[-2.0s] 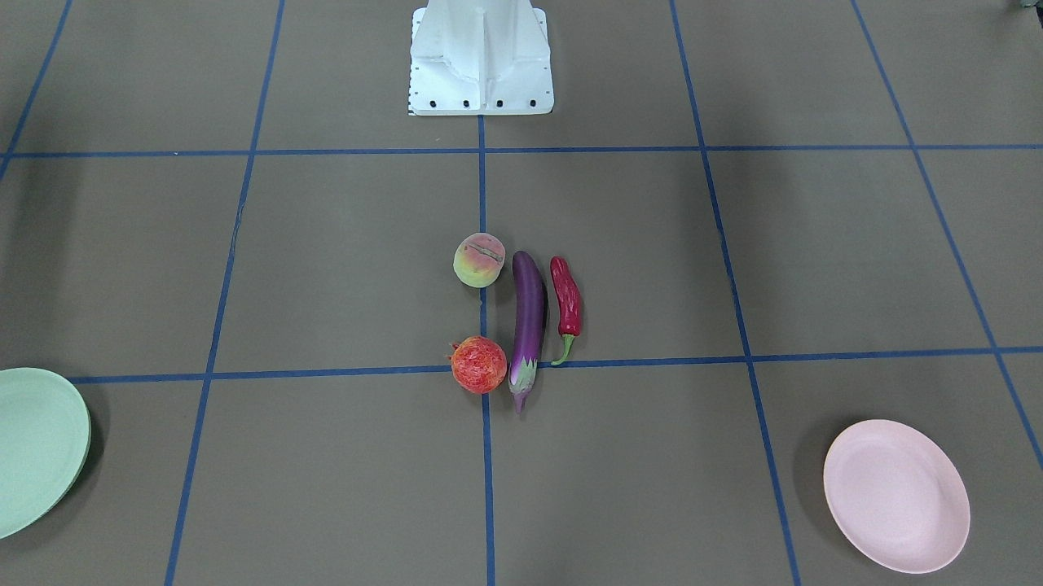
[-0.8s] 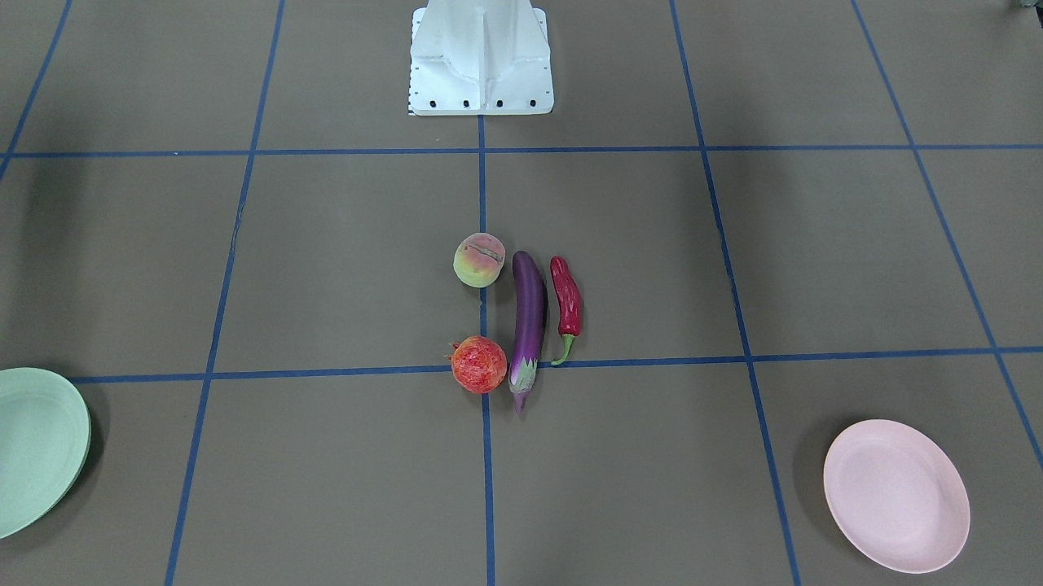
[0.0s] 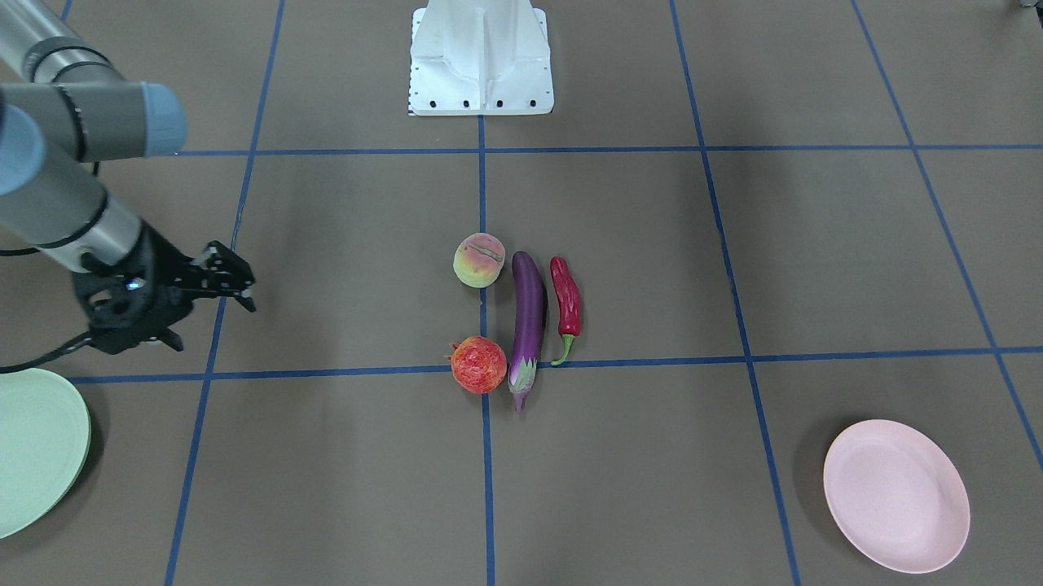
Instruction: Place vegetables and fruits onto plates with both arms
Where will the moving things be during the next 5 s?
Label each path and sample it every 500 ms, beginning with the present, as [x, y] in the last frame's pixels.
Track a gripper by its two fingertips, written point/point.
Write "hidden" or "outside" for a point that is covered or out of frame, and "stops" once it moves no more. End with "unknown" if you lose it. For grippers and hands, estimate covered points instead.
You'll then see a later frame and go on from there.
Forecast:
red pomegranate: [477, 365] [477, 365] [477, 365] [477, 365] [477, 365] [477, 365] [462, 375] [437, 392] [344, 417] [86, 462] [41, 471]
robot's right gripper: [255, 307]/[190, 341] [406, 332]/[343, 357] [479, 347]/[416, 365] [504, 354]/[442, 369] [504, 356]/[444, 370] [506, 355]/[447, 368] [507, 354]/[450, 367] [497, 368]/[448, 378] [389, 404]/[333, 421] [130, 440]/[67, 470] [30, 445]/outside

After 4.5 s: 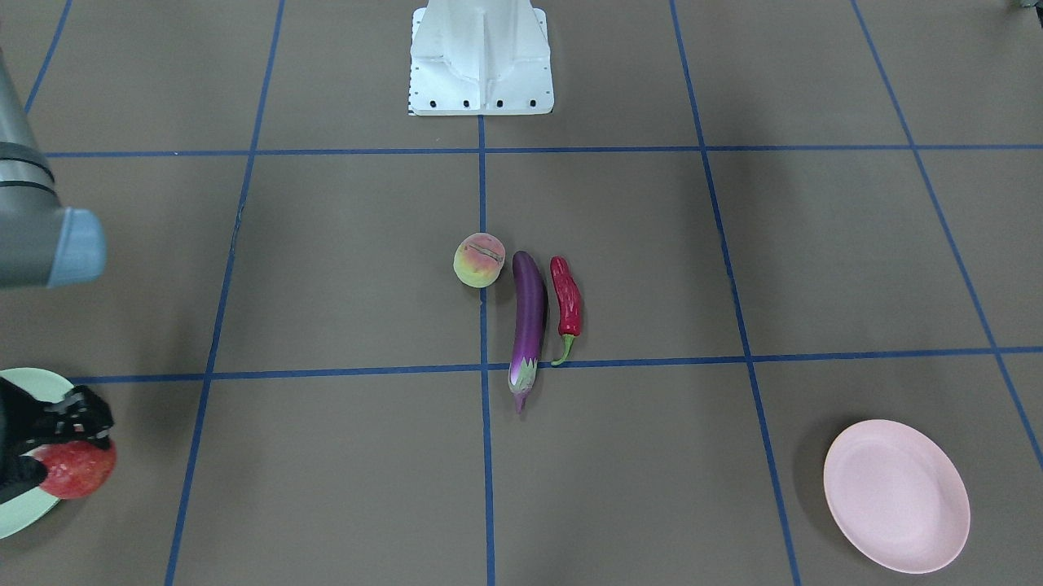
red pomegranate: [73, 464] [39, 471] [5, 478] stops
yellow-pink peach: [479, 259] [479, 259] [479, 259] [479, 259] [479, 259] [478, 259] [477, 260] [476, 260] [460, 275] [445, 290] [302, 345]
robot's right gripper: [122, 439]/[59, 470] [30, 445]/outside [47, 446]/outside [277, 392]/[205, 415] [479, 308]/[413, 320] [501, 278]/[442, 285] [515, 259]/[459, 265] [505, 258]/[451, 264] [505, 256]/[455, 262] [495, 269]/[445, 276] [360, 334]/[300, 354]

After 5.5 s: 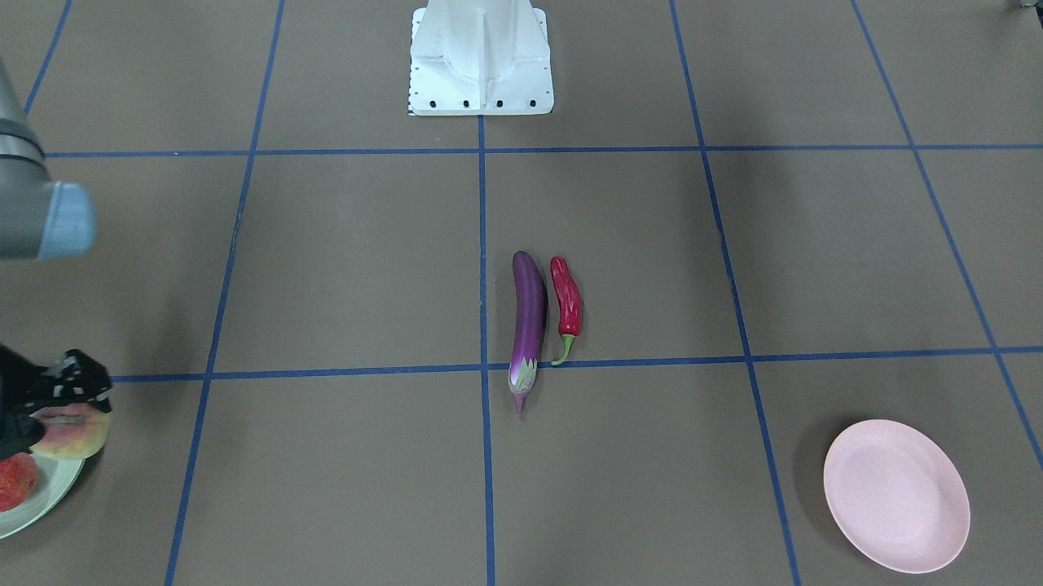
red pomegranate: [5, 479] [1, 492] [0, 498] stops
yellow-pink peach: [68, 428] [17, 428] [1, 430] stops
robot's left gripper: outside outside outside outside outside outside outside/[994, 254] [888, 292]/[825, 278] [700, 304]/[641, 302] [598, 306]/[541, 306] [599, 312]/[542, 311]
robot's right gripper: [112, 402]/[47, 436] [19, 407]/outside [1, 409]/outside outside outside outside outside stops

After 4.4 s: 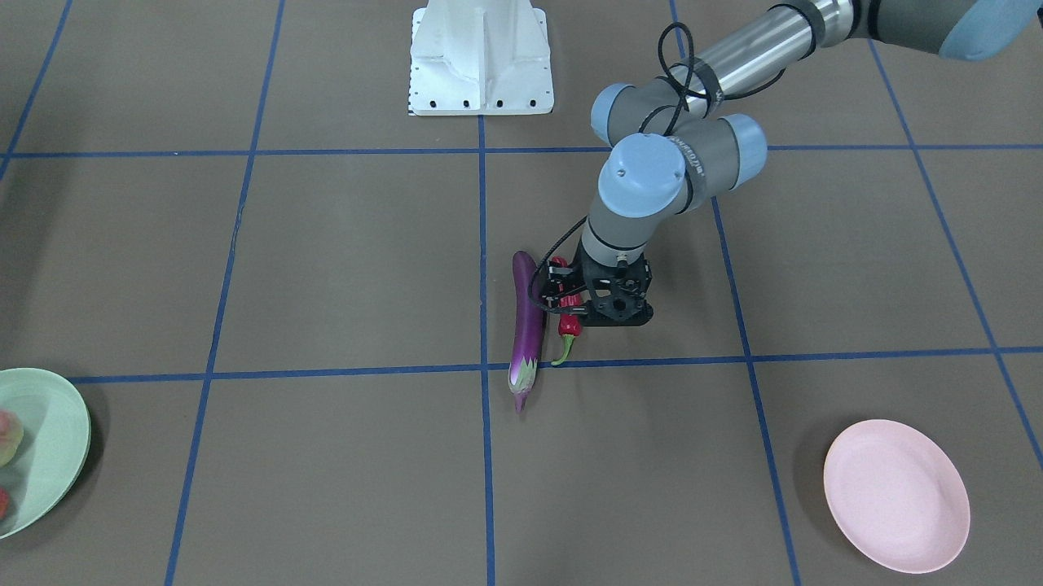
red chili pepper: [566, 304] [566, 304] [566, 304] [566, 304] [569, 303] [630, 331] [722, 376] [815, 420] [862, 451] [894, 472] [893, 472]
robot's left gripper: [610, 305]/[553, 305] [596, 309]/[539, 309] [606, 316]/[550, 315] [606, 315]/[553, 315] [599, 313]/[553, 313] [586, 316]/[568, 316] [647, 362]/[627, 361] [836, 438]/[813, 433] [935, 488]/[898, 480] [905, 486]/[828, 476] [661, 384]/[599, 389]

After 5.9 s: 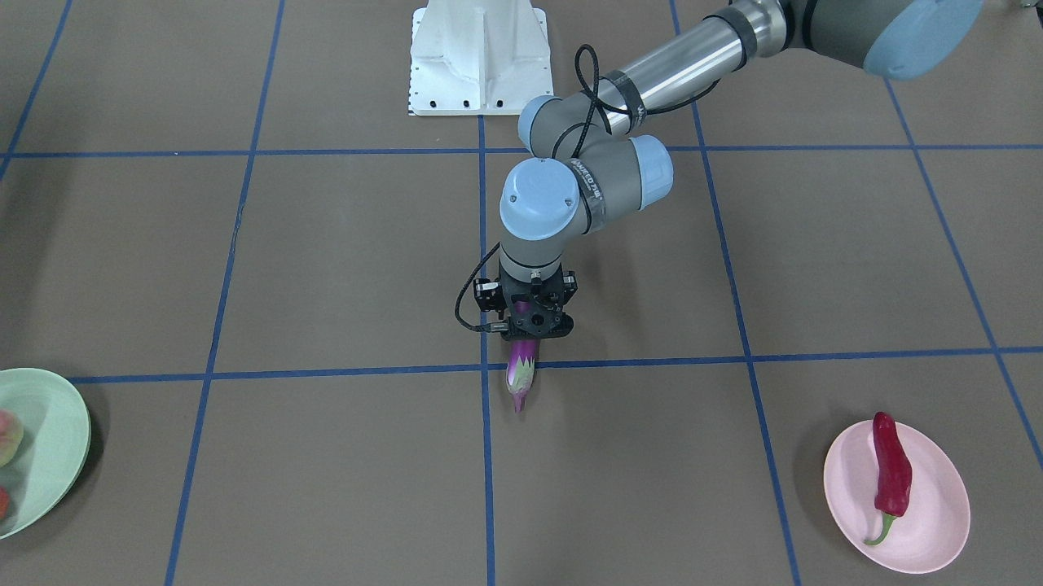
purple eggplant: [526, 327] [609, 370] [692, 413] [760, 451] [798, 475] [837, 499] [840, 502] stops
robot's left gripper: [537, 313]/[498, 316] [530, 313]/[505, 315] [592, 355]/[567, 355] [842, 452]/[812, 447] [880, 486]/[847, 484] [903, 495]/[844, 492] [931, 503]/[897, 500] [953, 502]/[905, 495] [1040, 455]/[965, 438] outside outside

